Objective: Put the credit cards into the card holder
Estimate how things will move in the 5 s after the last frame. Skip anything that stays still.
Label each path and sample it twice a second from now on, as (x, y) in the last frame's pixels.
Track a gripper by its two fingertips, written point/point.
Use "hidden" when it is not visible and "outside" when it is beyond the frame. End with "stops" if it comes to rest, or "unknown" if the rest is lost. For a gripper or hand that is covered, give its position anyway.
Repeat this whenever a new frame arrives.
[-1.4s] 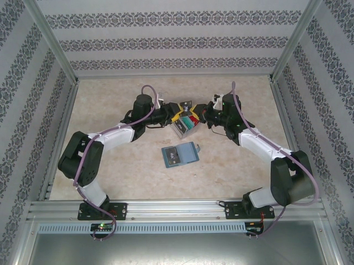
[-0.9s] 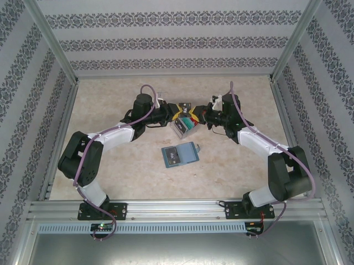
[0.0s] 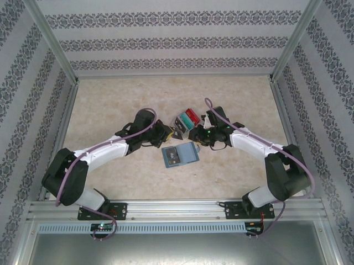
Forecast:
black VIP credit card: (176, 134) (181, 126) (186, 119) (190, 115) (191, 115) (193, 115) (193, 116) (192, 115) stops
robot's left gripper: (172, 133)/(172, 133) (181, 126)/(181, 126) (185, 119)/(185, 119) (187, 115)/(187, 115) (188, 115)/(188, 114) (188, 116)/(189, 114) (190, 117)/(191, 115) (190, 115)/(190, 114) stops
robot's right gripper: (189, 138)/(193, 140) (191, 122)/(197, 127) (186, 116)/(189, 120) (191, 111)/(193, 115) (192, 111)/(194, 113) (194, 110)/(195, 113) (195, 109)/(195, 109) (191, 108)/(192, 108) (194, 108)/(195, 110) (192, 108)/(194, 111) (192, 110)/(193, 112)

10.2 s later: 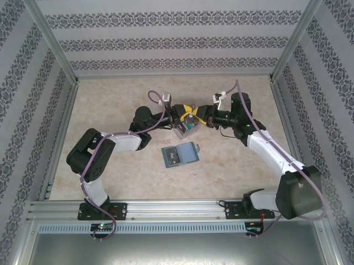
black VIP credit card: (190, 114) (190, 113) (191, 112) (193, 111) (194, 110) (194, 111) (195, 112) (193, 114) (180, 121) (167, 128) (165, 132)
robot's left gripper: (191, 110)/(191, 109) (190, 110)/(190, 108) (190, 110)/(190, 108) (191, 111)/(191, 108) (191, 111)/(191, 111) (191, 112)/(191, 111) (191, 112)/(191, 112) (191, 114)/(191, 113) (184, 118)/(184, 117) (162, 125)/(162, 125) (162, 130)/(162, 130)
robot's right gripper: (192, 114)/(195, 117) (189, 118)/(190, 121) (194, 116)/(195, 117) (197, 115)/(197, 115) (199, 113)/(200, 114) (200, 111)/(202, 114) (201, 110)/(203, 113) (203, 111)/(203, 111) (209, 109)/(209, 109) (185, 125)/(185, 125) (182, 122)/(182, 122)

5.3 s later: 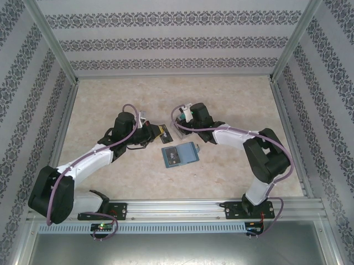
black VIP credit card: (165, 134) (169, 143) (173, 152) (175, 156) (179, 155) (180, 154) (182, 153) (182, 152) (182, 152) (180, 152) (178, 153)
robot's left gripper: (163, 132)/(163, 132) (171, 134)/(171, 134) (174, 150)/(174, 149) (175, 155)/(175, 155) (178, 153)/(178, 153) (178, 153)/(178, 153) (181, 150)/(181, 150) (182, 150)/(183, 149) (182, 151)/(183, 151) (181, 151)/(184, 149) (177, 150)/(182, 148)
robot's right gripper: (180, 123)/(184, 121) (198, 123)/(203, 124) (195, 147)/(201, 148) stops

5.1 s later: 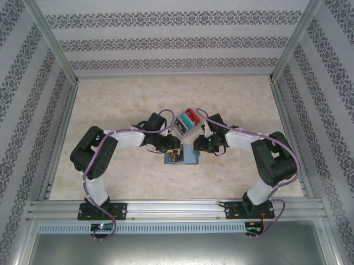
black VIP credit card: (178, 153) (180, 153) (178, 153) (178, 153) (179, 152) (181, 152) (180, 153) (180, 154) (182, 155) (182, 156) (185, 156)
robot's left gripper: (176, 150)/(181, 149) (181, 151)/(182, 151) (180, 152)/(183, 151) (174, 151)/(179, 150) (177, 150)/(178, 150) (179, 152)/(179, 152) (178, 152)/(178, 152) (178, 153)/(178, 153) (179, 155)/(180, 154) (180, 155)/(181, 154) (183, 155)/(184, 154)
robot's right gripper: (195, 149)/(200, 150) (195, 149)/(199, 150) (195, 149)/(200, 150) (195, 149)/(200, 150) (195, 149)/(200, 150) (195, 149)/(200, 150) (195, 149)/(200, 150) (195, 149)/(200, 150) (195, 149)/(199, 150) (198, 144)/(206, 146) (197, 152)/(204, 153)

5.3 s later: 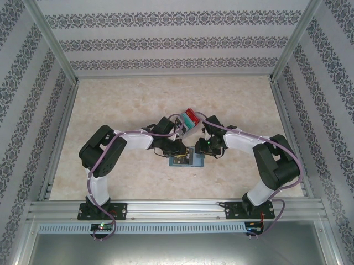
robot's left gripper: (184, 155)/(186, 155) (184, 155)/(189, 155) (185, 156)/(193, 156) (185, 156)/(193, 156) (187, 157)/(195, 156) (188, 157)/(196, 154) (188, 157)/(196, 155) (188, 157)/(197, 155) (188, 156)/(194, 155) (189, 156)/(196, 155) (186, 151)/(194, 149)

